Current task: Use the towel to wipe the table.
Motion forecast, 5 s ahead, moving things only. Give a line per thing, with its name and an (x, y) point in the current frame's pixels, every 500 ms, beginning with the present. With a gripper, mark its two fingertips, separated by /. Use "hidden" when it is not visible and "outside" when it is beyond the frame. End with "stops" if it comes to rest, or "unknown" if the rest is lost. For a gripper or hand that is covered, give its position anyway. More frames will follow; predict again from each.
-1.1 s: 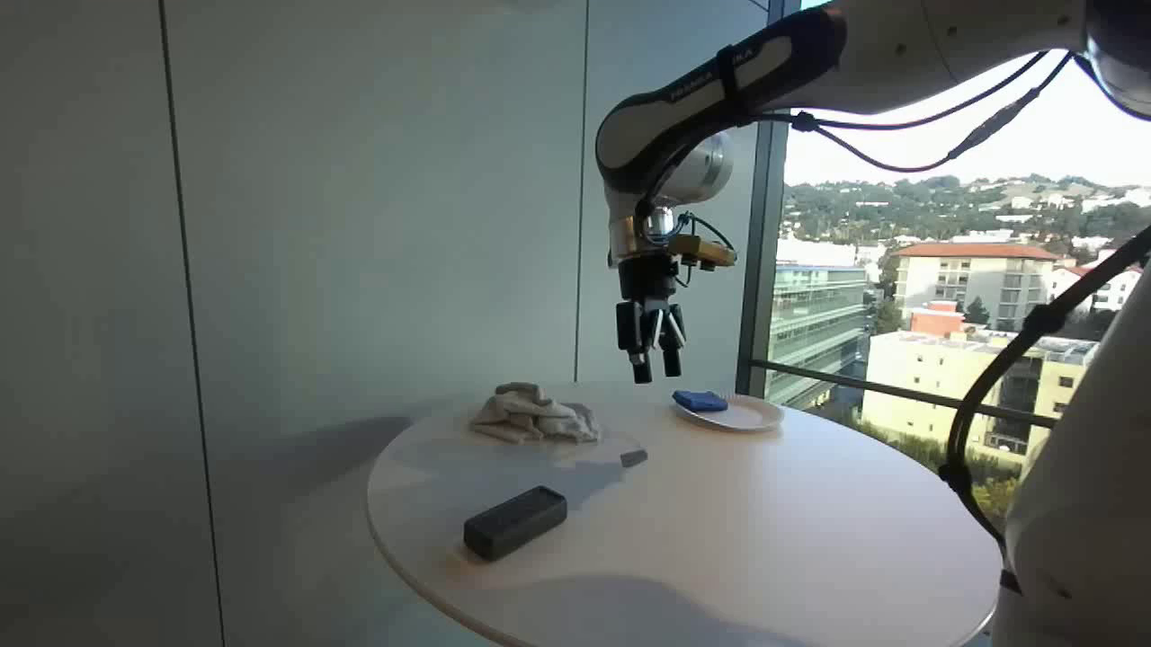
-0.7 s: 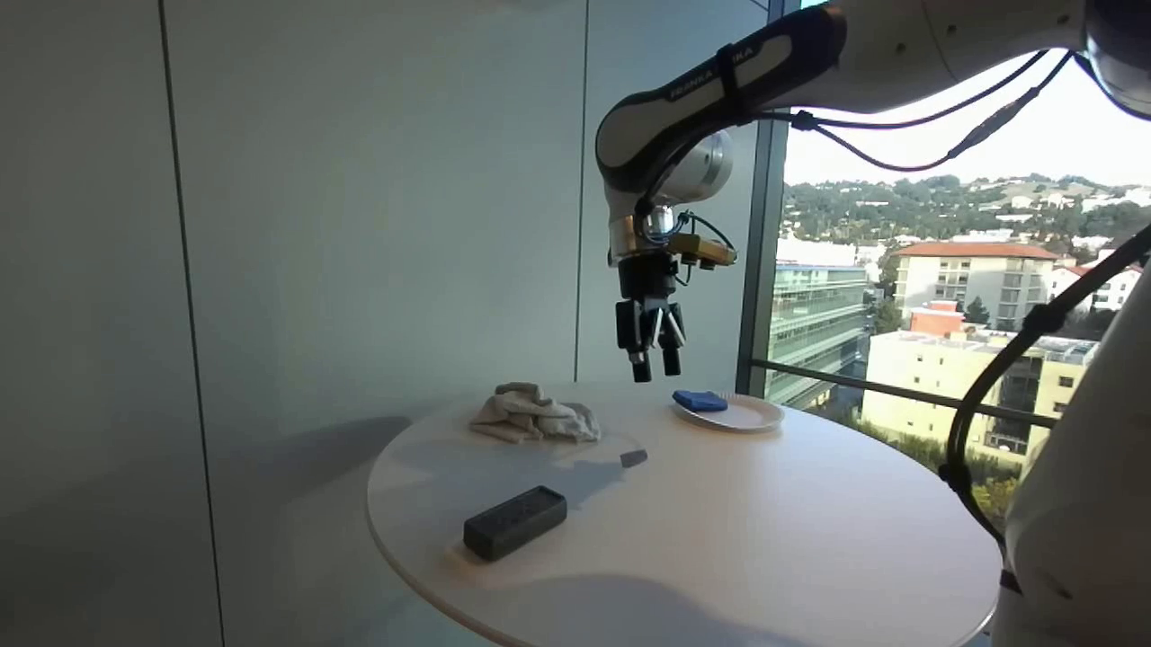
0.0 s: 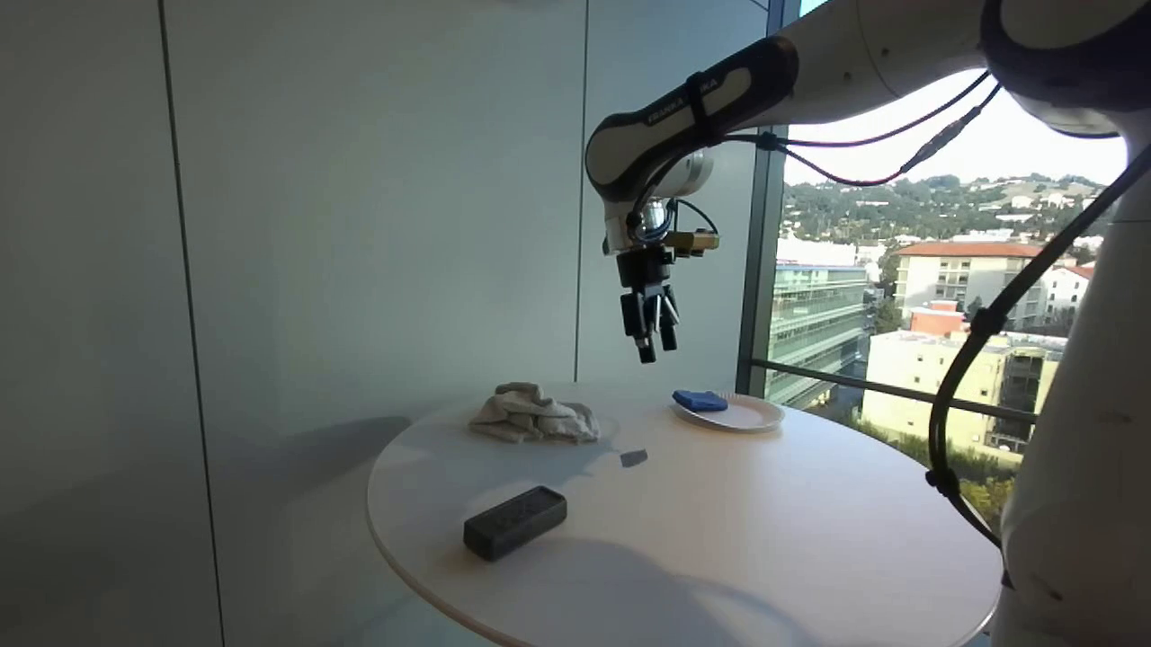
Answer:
crumpled beige towel: (534, 415) (534, 415) (534, 417) (550, 413) (566, 409) (589, 424) (618, 451) (607, 426) (589, 423) (589, 435) (602, 452)
gripper: (670, 351)/(650, 363) (596, 346)/(586, 358) (548, 410)/(536, 426) (553, 415)/(543, 430) (565, 425)/(562, 427) (612, 411)/(612, 412) (640, 483)/(640, 483) (626, 435)/(626, 435) (588, 435)/(588, 435) (592, 453)/(592, 454) (602, 475)/(602, 475)

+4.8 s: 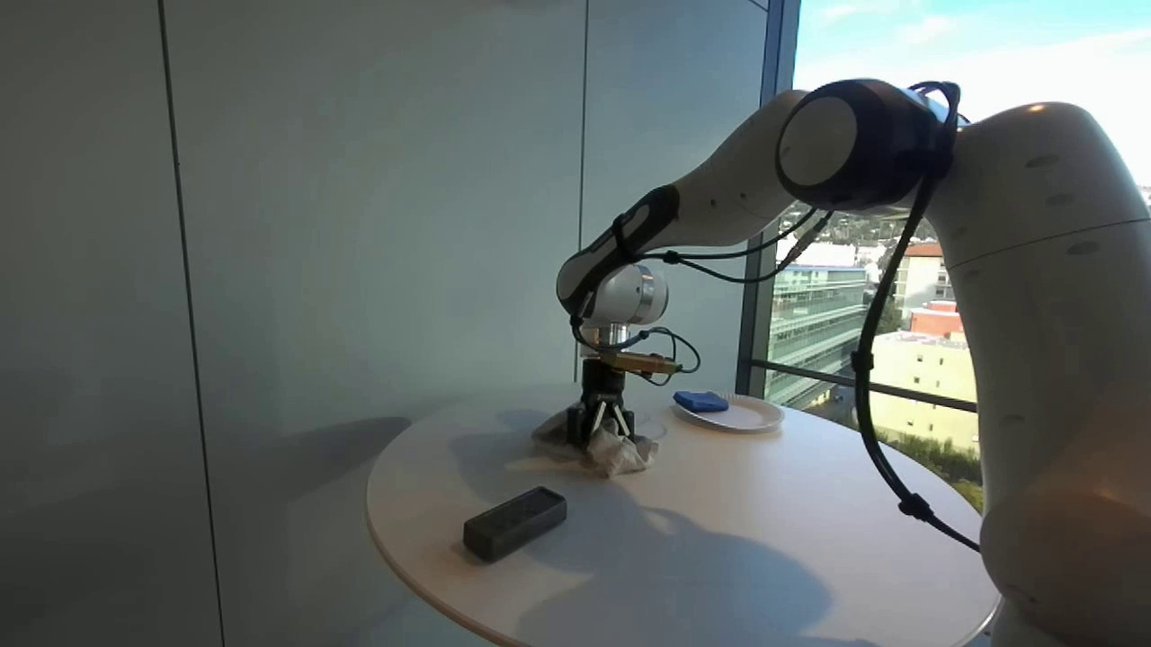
crumpled beige towel: (597, 444) (611, 464) (660, 464) (605, 449) (582, 443) (609, 450) (640, 454) (646, 442) (589, 420) (563, 390) (560, 390)
gripper: (600, 465)/(599, 465) (611, 491)/(610, 491) (665, 492)/(664, 492) (633, 450)/(633, 450) (580, 470)/(579, 470) (611, 473)/(611, 473) (645, 484)/(645, 484) (659, 465)/(658, 465) (587, 433)/(587, 433) (577, 388)/(577, 388) (563, 388)/(557, 392)

